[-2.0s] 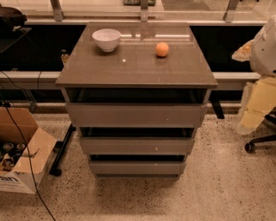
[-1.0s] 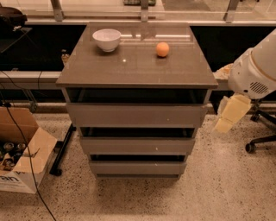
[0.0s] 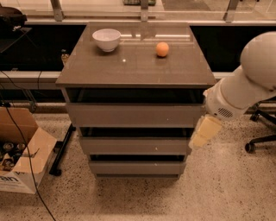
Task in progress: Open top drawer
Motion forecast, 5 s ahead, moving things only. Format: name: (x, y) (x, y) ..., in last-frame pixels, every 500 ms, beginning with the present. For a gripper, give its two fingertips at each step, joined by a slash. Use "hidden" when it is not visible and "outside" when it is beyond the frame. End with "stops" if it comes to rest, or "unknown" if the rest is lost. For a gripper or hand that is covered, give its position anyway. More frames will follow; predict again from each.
robot gripper: (193, 147)/(204, 94) (181, 149)/(196, 103) (173, 146)/(188, 105) (169, 139)/(183, 102) (169, 132)/(180, 102) (170, 125)/(178, 105) (170, 128)/(177, 106) (169, 133)/(177, 106) (169, 136)/(177, 105) (168, 139)/(178, 104) (169, 138)/(176, 107)

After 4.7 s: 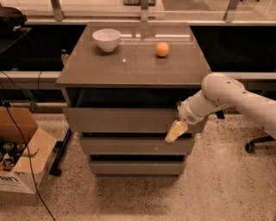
grey top drawer: (136, 113) (136, 115) (136, 117) (136, 119) (136, 120) (136, 120) (136, 122) (136, 129) stops
robot gripper: (168, 140)/(178, 104) (169, 136)/(176, 109) (170, 132)/(174, 113) (170, 134)/(171, 117) (171, 144)/(172, 115) (173, 149)/(175, 114) (174, 150)/(175, 123) (178, 153)/(177, 135) (178, 152)/(176, 138) (176, 153)/(175, 138) (180, 169)/(180, 139)

